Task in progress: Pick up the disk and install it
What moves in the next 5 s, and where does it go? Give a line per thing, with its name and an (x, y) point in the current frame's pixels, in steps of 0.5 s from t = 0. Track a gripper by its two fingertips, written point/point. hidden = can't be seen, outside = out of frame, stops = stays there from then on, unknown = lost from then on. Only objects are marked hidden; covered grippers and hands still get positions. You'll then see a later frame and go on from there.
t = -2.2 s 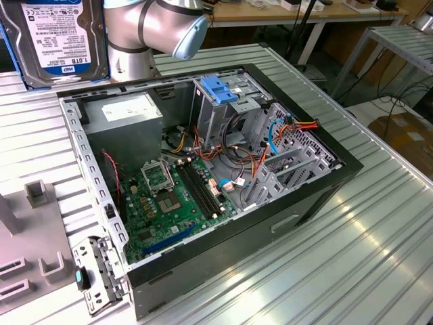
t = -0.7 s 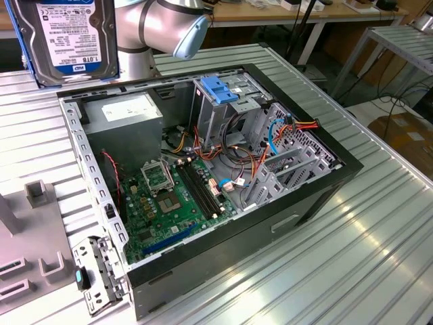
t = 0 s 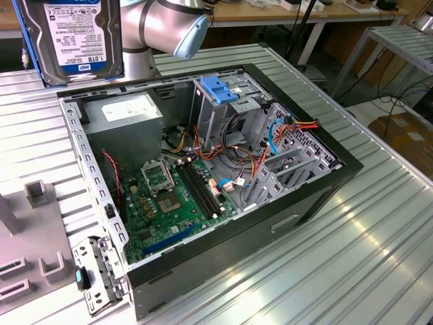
hard disk in blue caddy: (74, 28) (78, 27) (82, 27) (85, 27) (89, 27) (93, 27) (96, 27) (99, 28) (101, 29) (104, 31) (107, 33)
gripper: outside/(41, 4) outside/(46, 4) outside/(52, 4) outside/(56, 3) outside/(62, 3) outside/(66, 3) outside/(68, 4) outside/(71, 5) outside/(73, 6) outside/(76, 7) outside/(80, 11)

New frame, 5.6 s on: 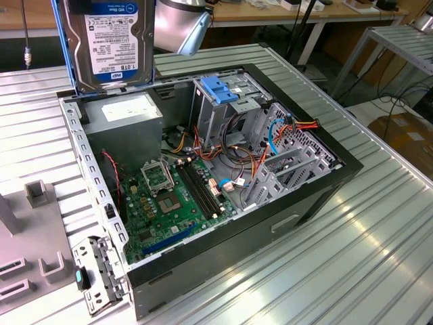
hard disk in blue caddy: (110, 36) (113, 37) (116, 38) (119, 39) (123, 40) (129, 41) (135, 41) (141, 41) (147, 41) (152, 41) (156, 41)
gripper: (76, 2)/(83, 14) (79, 4)/(85, 16) (81, 6)/(88, 18) (85, 7)/(92, 19) (90, 7)/(97, 20) (96, 8)/(104, 20) (104, 9)/(111, 21) (110, 9)/(118, 21) (117, 9)/(125, 21) (123, 10)/(131, 21) (127, 10)/(136, 22)

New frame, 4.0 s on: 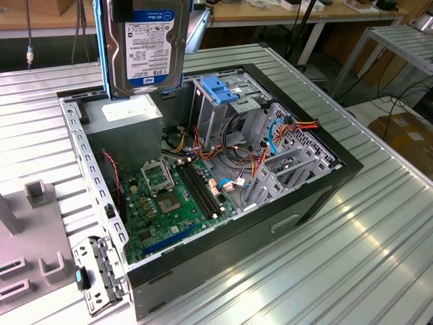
hard disk in blue caddy: (147, 41) (152, 41) (156, 41) (159, 41) (163, 41) (163, 42) (164, 43) (165, 44) stops
gripper: (117, 9)/(125, 21) (123, 10)/(131, 21) (127, 10)/(136, 22) (133, 10)/(141, 22) (134, 10)/(143, 22) (135, 11)/(144, 22) (136, 12)/(144, 23) (136, 13)/(145, 24) stops

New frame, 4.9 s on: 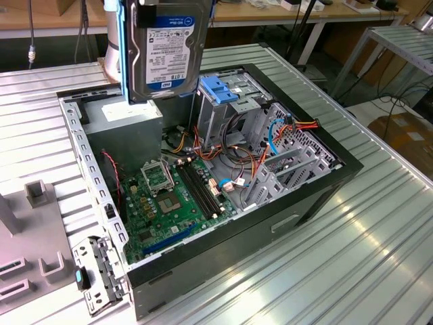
hard disk in blue caddy: (167, 46) (168, 47) (168, 48) (169, 48) (170, 50) (171, 51) (172, 51) (173, 52) (174, 53) stops
gripper: (138, 15)/(147, 27) (139, 16)/(148, 28) (140, 16)/(149, 29) (141, 17)/(150, 29) (142, 18)/(151, 31) (143, 19)/(152, 32) (144, 20)/(153, 33) (144, 21)/(154, 34) (145, 22)/(155, 34) stops

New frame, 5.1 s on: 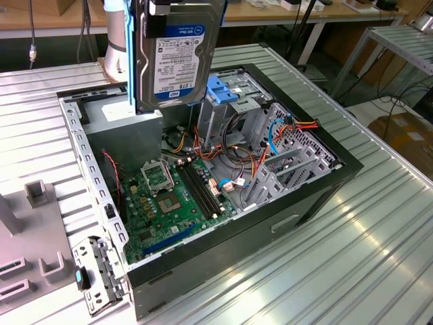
hard disk in blue caddy: (176, 55) (177, 56) (178, 56) (179, 57) (180, 58) (180, 59) (181, 60) (182, 60) (183, 61) (185, 62) (187, 63)
gripper: (147, 24)/(157, 37) (148, 25)/(158, 38) (149, 26)/(159, 39) (150, 26)/(160, 39) (151, 27)/(161, 41) (152, 28)/(162, 42) (153, 29)/(163, 42) (154, 30)/(164, 43) (155, 31)/(165, 44) (157, 32)/(167, 46) (159, 34)/(169, 47)

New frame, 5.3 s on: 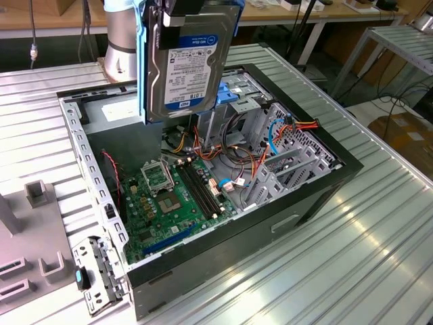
hard disk in blue caddy: (187, 64) (189, 64) (191, 65) (194, 65) (195, 65) (197, 65) (199, 66) (200, 66) (202, 67) stops
gripper: (160, 34)/(170, 48) (162, 35)/(173, 49) (164, 35)/(175, 49) (167, 36)/(177, 50) (168, 36)/(179, 50) (170, 37)/(181, 50) (172, 37)/(183, 51) (174, 37)/(185, 51) (174, 37)/(185, 51) (176, 38)/(188, 52) (179, 40)/(190, 54)

